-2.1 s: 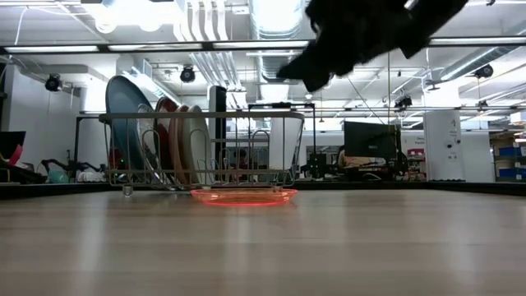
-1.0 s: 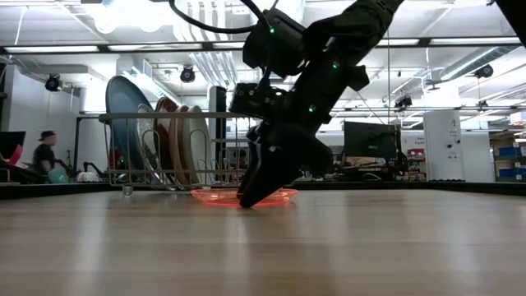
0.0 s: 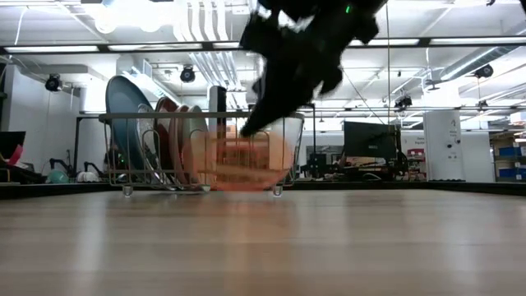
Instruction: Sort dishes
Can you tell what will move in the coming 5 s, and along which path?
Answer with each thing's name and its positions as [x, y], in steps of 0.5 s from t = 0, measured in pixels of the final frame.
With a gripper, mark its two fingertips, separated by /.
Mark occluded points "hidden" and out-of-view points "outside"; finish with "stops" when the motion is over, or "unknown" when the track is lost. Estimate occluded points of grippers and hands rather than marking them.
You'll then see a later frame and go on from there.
translucent orange plate: [237, 160] [237, 51] hidden hidden hidden [251, 52] [244, 69] [231, 98] [220, 121] [218, 118] [215, 116]
robot's right gripper: [242, 152]/[242, 152] [251, 19]/[251, 19] outside outside outside outside [236, 43]/[236, 43] [216, 86]/[216, 86] [219, 87]/[219, 87] [217, 87]/[217, 87] [212, 80]/[212, 80]

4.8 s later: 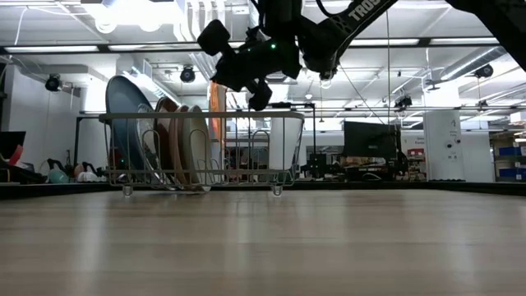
translucent orange plate: [216, 116] [213, 117] [211, 141] [214, 153] [217, 158] stops
robot's left gripper: outside outside outside outside outside outside outside outside outside outside [138, 65]/[138, 65]
robot's right gripper: [213, 80]/[213, 80] [212, 83]/[212, 83] [208, 103]/[208, 103] [206, 106]/[207, 107] [202, 100]/[211, 110] [192, 66]/[206, 76] outside outside outside [397, 41]/[397, 41] [393, 53]/[393, 53]

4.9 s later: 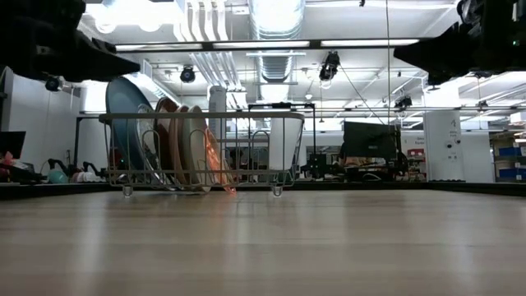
robot's left gripper: [137, 64]/[137, 64] [137, 73]/[137, 73] [115, 65]/[115, 65] [93, 75]/[93, 75] [104, 88]/[104, 88] [95, 91]/[95, 91] [78, 105]/[78, 105] [89, 109]/[89, 109] [90, 112]/[90, 112] stops
robot's right gripper: [393, 53]/[393, 53] [394, 57]/[394, 57] [393, 63]/[393, 63] [391, 65]/[391, 65] [391, 68]/[391, 69] [391, 69]/[391, 69] [391, 72]/[391, 72] [392, 83]/[392, 83] [392, 84]/[392, 84] [392, 84]/[392, 84] [412, 56]/[412, 56]

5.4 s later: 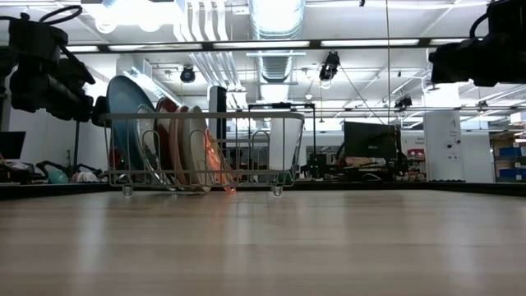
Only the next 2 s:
robot's right gripper: [428, 67]/[428, 67] [435, 58]/[435, 58] [435, 62]/[434, 62] stops

